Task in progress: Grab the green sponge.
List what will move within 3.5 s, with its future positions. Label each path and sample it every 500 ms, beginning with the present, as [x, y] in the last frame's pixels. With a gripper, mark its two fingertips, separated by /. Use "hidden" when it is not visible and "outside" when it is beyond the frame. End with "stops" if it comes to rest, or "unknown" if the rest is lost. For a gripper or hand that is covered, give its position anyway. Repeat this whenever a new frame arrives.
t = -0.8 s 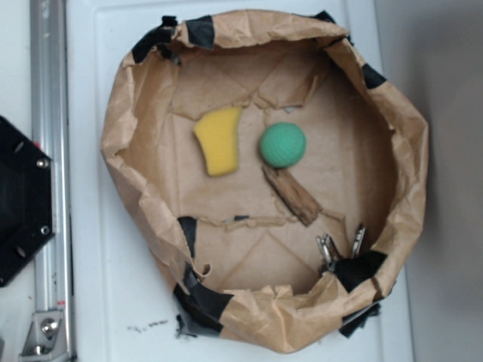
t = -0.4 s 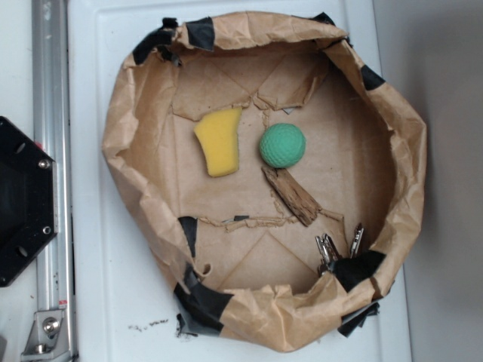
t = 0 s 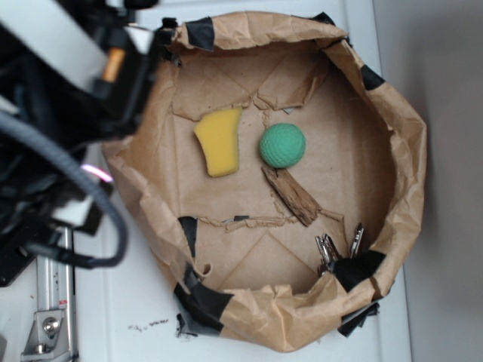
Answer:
yellow sponge: [219, 141] [219, 141] [219, 141] hidden hidden hidden hidden [237, 131]
green dimpled ball: [282, 145] [282, 145] [282, 145] [282, 145] [282, 145] [282, 145] [272, 146] [222, 151]
black robot gripper: [79, 177]/[113, 64] [172, 159]/[188, 66] [223, 151]/[232, 75] [211, 158]/[231, 91] [198, 165]/[229, 108] [201, 158]/[231, 125] [203, 149]/[226, 125] [223, 146]/[244, 119]

